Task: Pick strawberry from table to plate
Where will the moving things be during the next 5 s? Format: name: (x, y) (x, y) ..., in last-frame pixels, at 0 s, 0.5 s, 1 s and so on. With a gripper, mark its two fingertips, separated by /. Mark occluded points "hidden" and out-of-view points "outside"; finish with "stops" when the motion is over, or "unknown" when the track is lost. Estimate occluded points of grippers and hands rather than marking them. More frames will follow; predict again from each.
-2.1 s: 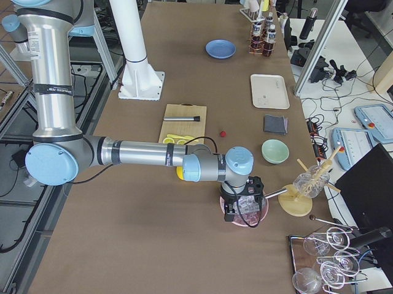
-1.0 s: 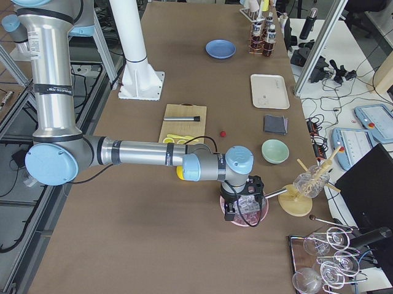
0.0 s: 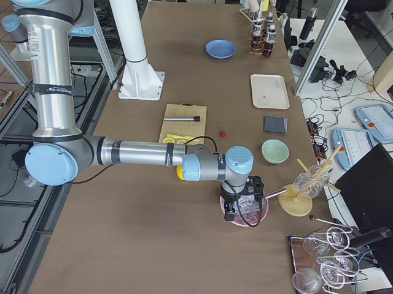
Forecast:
blue plate: (220, 49) (220, 49) (220, 49) (220, 49) (220, 49) (220, 49) (221, 49) (223, 52) (226, 54) (228, 59) (226, 73)
robot's left gripper: outside outside (226, 1)/(223, 3) (227, 17)/(225, 20) (223, 30)/(220, 34) (223, 39)/(219, 43) (223, 42)/(221, 44) (222, 44)/(222, 44) (225, 45)/(224, 45) (230, 54)/(230, 54) (227, 66)/(227, 66)
robot's right gripper: (226, 196)/(227, 217) (226, 194)/(227, 216) (226, 194)/(227, 215) (226, 193)/(227, 214) (226, 193)/(227, 214) (226, 193)/(227, 214) (226, 192)/(228, 213) (227, 191)/(228, 212) (227, 191)/(228, 212) (227, 190)/(229, 210) (227, 187)/(228, 208)

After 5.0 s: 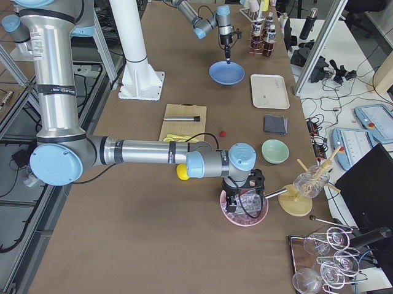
blue plate: (227, 73) (223, 78) (220, 82) (220, 83) stops
robot's left gripper: (228, 65)/(228, 66) (223, 72)/(223, 72) (221, 74)/(221, 74) (223, 68)/(221, 71) (229, 49)/(227, 53) (238, 19)/(234, 24) outside outside outside stops
robot's right gripper: (227, 187)/(228, 208) (227, 187)/(229, 207) (228, 185)/(230, 206) (237, 174)/(241, 194) (246, 146)/(252, 162) (245, 123)/(248, 136) (238, 117)/(240, 130) (230, 123)/(232, 136) (224, 126)/(225, 138) (222, 127)/(223, 137) (222, 129)/(222, 133)

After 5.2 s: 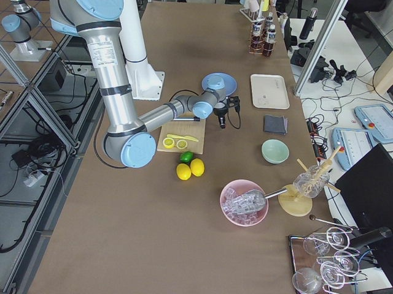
small red strawberry: (223, 127) (222, 107) (221, 94) (219, 85) (218, 83) (218, 84) (218, 85) (218, 85) hidden hidden hidden
robot's right gripper: (223, 123)/(223, 127) (225, 103)/(224, 107) (219, 88)/(219, 92) (219, 81)/(218, 84) (217, 83)/(216, 86) (218, 84)/(216, 87) (221, 80)/(217, 88) (232, 79)/(228, 88) (242, 102)/(242, 113) (244, 138)/(249, 151) (235, 169)/(242, 187)

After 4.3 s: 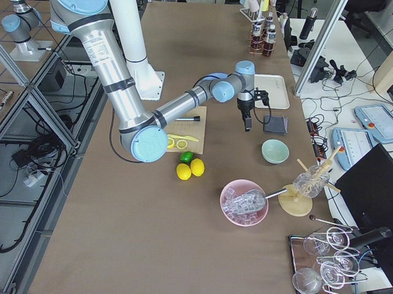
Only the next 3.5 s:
robot's right gripper: (244, 120)/(247, 132) (240, 155)/(248, 170) (227, 184)/(231, 205) (218, 201)/(219, 224) (216, 193)/(214, 215) (214, 191)/(211, 213) stops

